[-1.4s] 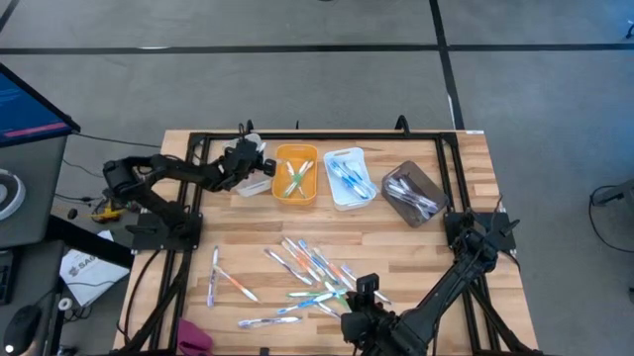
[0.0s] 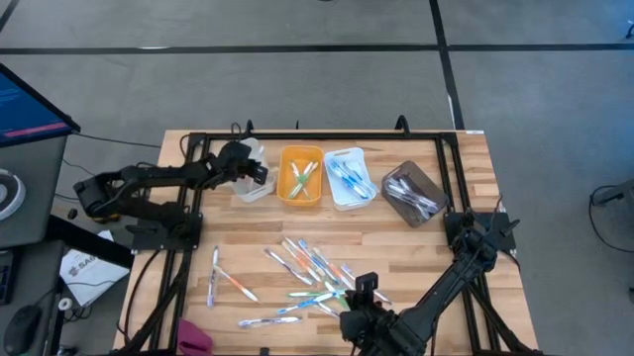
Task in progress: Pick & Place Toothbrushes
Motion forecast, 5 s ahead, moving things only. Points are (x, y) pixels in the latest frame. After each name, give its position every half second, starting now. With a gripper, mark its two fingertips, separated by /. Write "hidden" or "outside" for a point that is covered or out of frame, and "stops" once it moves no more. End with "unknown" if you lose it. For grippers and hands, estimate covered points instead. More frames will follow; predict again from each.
robot's left gripper: (254, 161)/(259, 163) (250, 159)/(256, 161) (250, 161)/(255, 162) (246, 157)/(251, 159) (268, 216)/(268, 221) (278, 263)/(276, 270) (281, 288)/(279, 295) (293, 296)/(291, 303) (296, 286)/(293, 298) stops
robot's right gripper: (345, 296)/(345, 290) (345, 296)/(345, 290) (345, 296)/(345, 290) (345, 296)/(345, 290) (346, 297)/(346, 292) (349, 301)/(349, 295) stops

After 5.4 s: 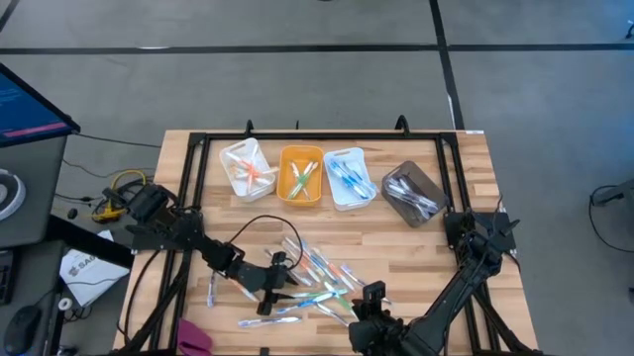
green toothbrush: (317, 294) (317, 294) (320, 295) (318, 269) (313, 192) (305, 175) (301, 177) stops
blue toothbrush: (309, 302) (309, 303) (310, 308) (301, 320) stops
robot's left gripper: (297, 286)/(294, 298) (298, 291)/(295, 303) (296, 294)/(296, 295) (294, 274)/(294, 276) (291, 199)/(292, 200) (288, 188)/(289, 189) (287, 189)/(287, 190) (286, 187)/(287, 188) stops

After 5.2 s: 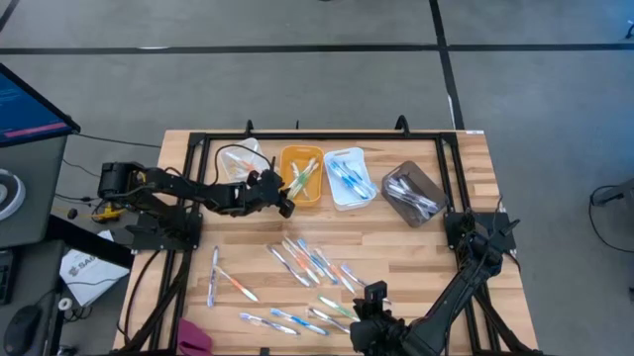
gray toothbrush: (366, 284) (366, 284) (366, 284) (366, 284) (366, 284) (366, 284) (366, 284) (366, 284) (366, 284) (365, 285) (379, 267)
robot's left gripper: (284, 184)/(289, 188) (288, 187)/(292, 192) (286, 207)/(289, 214) (283, 224)/(286, 231) (283, 224)/(286, 231) (283, 224)/(286, 231) (282, 224)/(285, 231) (281, 224)/(284, 231) (275, 224)/(278, 231) (278, 225)/(281, 232) (282, 238)/(283, 246)
robot's right gripper: (353, 304)/(353, 299) (354, 304)/(354, 298) (363, 300)/(363, 295) (386, 301)/(385, 296) (401, 267)/(403, 262) (388, 287)/(390, 278) (383, 290)/(384, 278) (376, 297)/(377, 287) (375, 297)/(376, 286) (377, 295)/(377, 287) (378, 290)/(378, 289)

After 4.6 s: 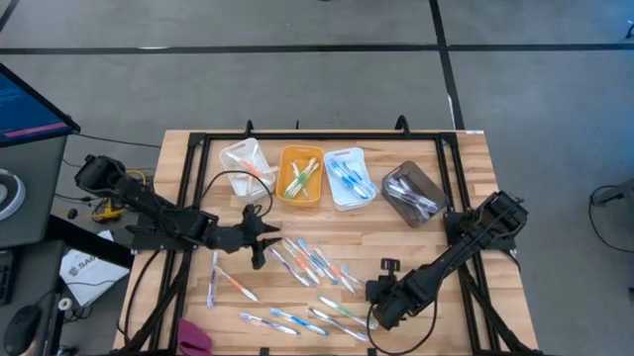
gray toothbrush: (365, 286) (384, 260) (403, 234) (418, 207) (414, 200) (409, 194) (408, 195) (411, 195) stops
orange toothbrush: (335, 270) (333, 276) (331, 281) stops
robot's left gripper: (280, 230)/(281, 237) (283, 242)/(284, 251) (291, 257)/(290, 266) (293, 264)/(291, 273) stops
robot's right gripper: (377, 293)/(377, 288) (381, 286)/(382, 286) (416, 255)/(417, 255) (430, 216)/(431, 215) (434, 196)/(434, 196) (428, 197)/(429, 196) (426, 203)/(426, 203) (416, 205)/(423, 199) (387, 216)/(396, 207) (357, 276)/(357, 262) (334, 303)/(334, 289)

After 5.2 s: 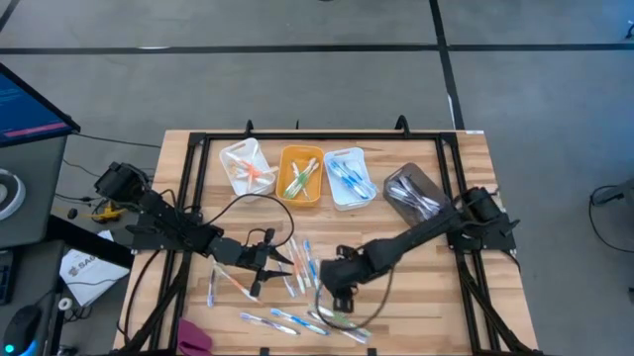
blue toothbrush: (313, 268) (313, 268) (313, 268) (312, 267) (311, 263) (310, 258) (308, 252) (307, 248) (307, 249) (311, 252) (315, 255)
orange toothbrush: (329, 286) (329, 286) (329, 286) (329, 286) (330, 284) (332, 282) (335, 281) (339, 281) stops
robot's right gripper: (332, 293)/(333, 281) (322, 293)/(322, 282) (313, 296)/(314, 285) (314, 297)/(314, 286) (313, 293)/(315, 279) (315, 282)/(317, 270) (315, 266)/(317, 259) (316, 256)/(317, 252) (317, 250)/(317, 250) (319, 250)/(319, 250) (326, 248)/(326, 248)

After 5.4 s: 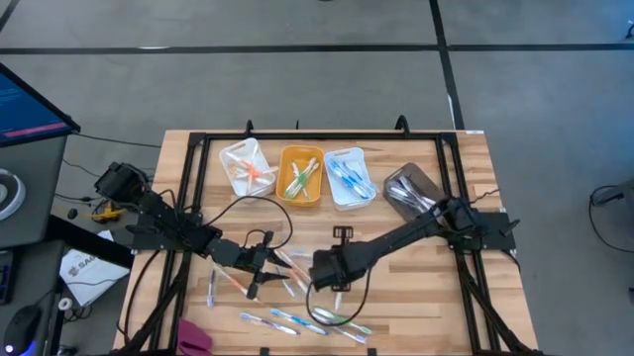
blue toothbrush: (318, 257) (330, 231) (341, 206) (350, 184) (347, 178) (350, 178) stops
robot's left gripper: (292, 269)/(289, 278) (294, 263)/(292, 272) (293, 264)/(292, 273) (293, 265)/(291, 273) (293, 265)/(291, 274) (293, 266)/(291, 275) (293, 266)/(291, 275) (295, 261)/(293, 269) (291, 271)/(288, 280) (275, 271)/(272, 280) (248, 283)/(244, 292)
robot's right gripper: (336, 253)/(336, 253) (354, 234)/(355, 234) (368, 188)/(368, 188) (367, 181)/(367, 181) (362, 176)/(362, 176) (363, 182)/(367, 176) (356, 188)/(363, 178) (380, 238)/(387, 224) (386, 246)/(393, 234) stops

